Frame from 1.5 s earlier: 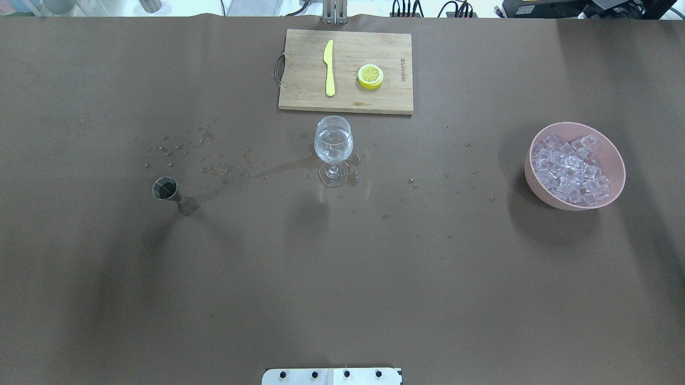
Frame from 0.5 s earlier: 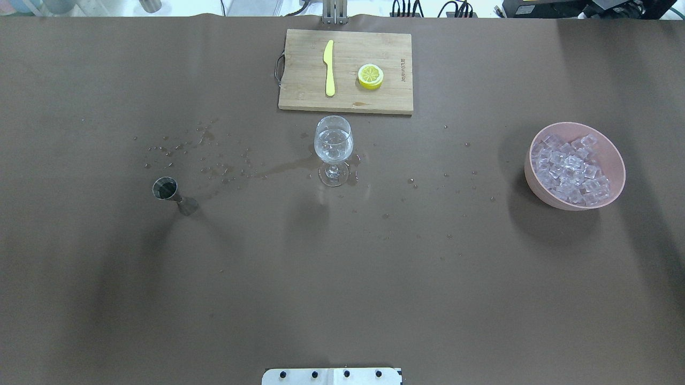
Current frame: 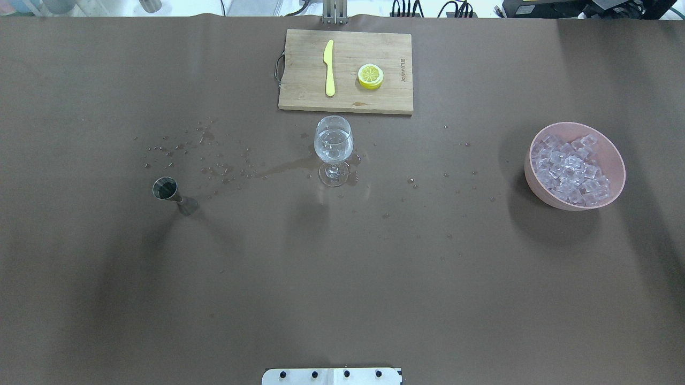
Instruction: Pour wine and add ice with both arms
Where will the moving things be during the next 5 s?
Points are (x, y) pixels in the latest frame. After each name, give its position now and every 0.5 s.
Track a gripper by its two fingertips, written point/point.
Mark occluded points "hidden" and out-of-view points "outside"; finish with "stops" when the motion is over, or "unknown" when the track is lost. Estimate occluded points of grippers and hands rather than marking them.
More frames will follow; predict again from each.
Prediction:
robot's left gripper: outside outside outside outside outside/(3, 103) (76, 142)/(123, 140) (147, 185)/(193, 179) (166, 218)/(211, 210) (162, 230)/(207, 220) (155, 227)/(199, 213) (159, 225)/(200, 209)

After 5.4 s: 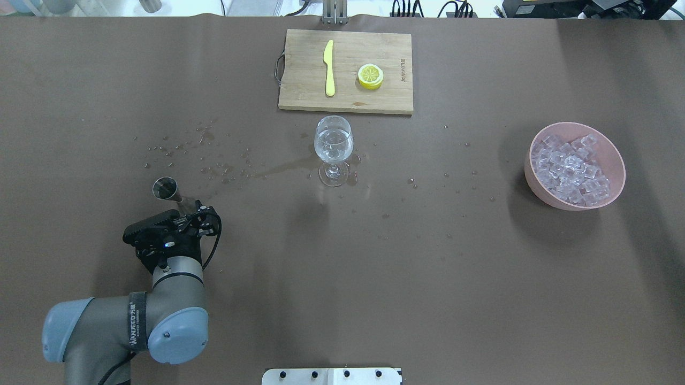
steel jigger: (174, 197) (174, 197) (174, 197) (174, 197) (174, 197) (174, 197) (176, 193) (180, 165) (192, 138) (204, 117) (214, 106)
robot's left gripper: (158, 220)/(199, 204) (161, 217)/(202, 203) (160, 215)/(200, 201) (156, 207)/(195, 194) (156, 198)/(191, 186) (161, 196)/(191, 186) (171, 188)/(181, 184) (175, 165)/(186, 162) (192, 136)/(204, 134) (208, 113)/(221, 112) (219, 105)/(232, 106)

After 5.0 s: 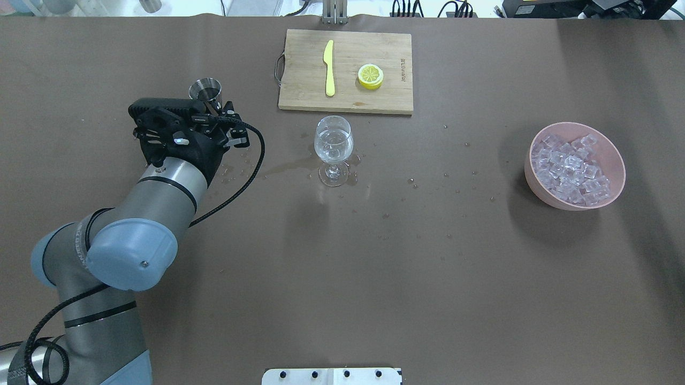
steel jigger: (214, 106) (242, 121) (265, 131) (284, 131) (299, 130) hidden hidden hidden hidden hidden hidden
robot's left gripper: (220, 105)/(232, 106) (246, 126)/(258, 129) (264, 137)/(275, 142) (272, 137)/(282, 143) (281, 137)/(291, 144) (288, 136)/(297, 144) (287, 126)/(296, 135) (287, 124)/(295, 133) (280, 124)/(288, 134) (273, 118)/(280, 129) (278, 107)/(284, 119)

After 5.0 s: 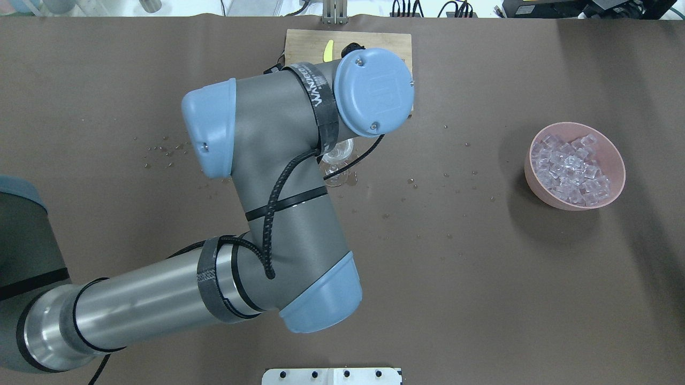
steel jigger: hidden hidden hidden hidden hidden hidden (138, 97) (120, 93) (114, 101) (117, 114) (129, 127)
robot's left gripper: (278, 107)/(284, 119) (277, 96)/(282, 108) (275, 97)/(281, 109) (244, 96)/(251, 108) (194, 88)/(203, 99) (152, 105)/(163, 112) (134, 99)/(145, 103) (123, 93)/(134, 94) (108, 96)/(118, 96) (122, 112)/(132, 112) (131, 124)/(141, 124)

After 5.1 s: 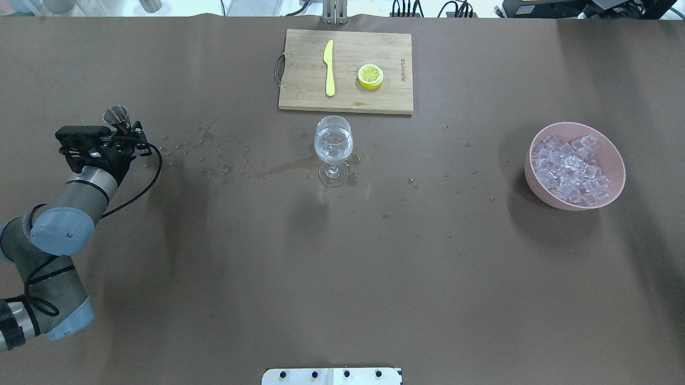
steel jigger: (130, 128) (131, 129) (134, 134) (138, 142) stops
robot's left gripper: (132, 125)/(142, 125) (133, 125)/(143, 125) (131, 125)/(147, 125) (129, 125)/(150, 126) (116, 130)/(155, 132) (107, 143)/(147, 146) (110, 162)/(149, 167) (100, 184)/(143, 191) (84, 197)/(126, 202) (22, 152)/(69, 156) outside/(8, 111)
robot's right gripper: outside outside outside outside outside outside outside outside outside (620, 149)/(662, 139) (575, 161)/(617, 150)

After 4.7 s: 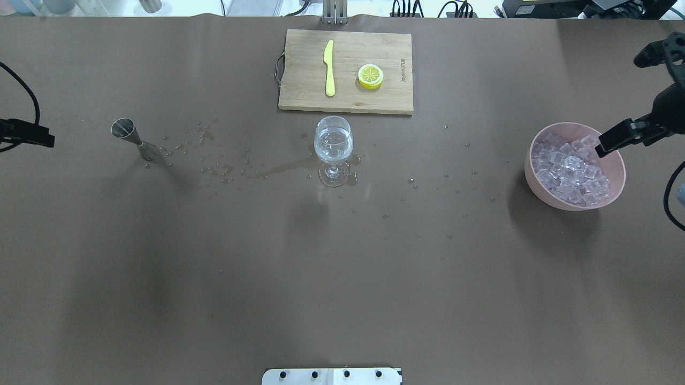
clear ice cube: (573, 163) (573, 163) (573, 163) (573, 163) (573, 163) (573, 163) (573, 163) (573, 163) (571, 161) (568, 154) (555, 134)
robot's left gripper: outside/(39, 131) outside outside outside outside outside outside outside outside outside outside
robot's right gripper: (592, 157)/(634, 146) (568, 160)/(610, 153) (558, 154)/(601, 152) (551, 150)/(593, 149) (552, 156)/(591, 155) (551, 160)/(586, 159) (552, 164)/(585, 163) (555, 167)/(590, 166) (560, 167)/(582, 166) (560, 157)/(572, 157) (537, 121)/(549, 122)

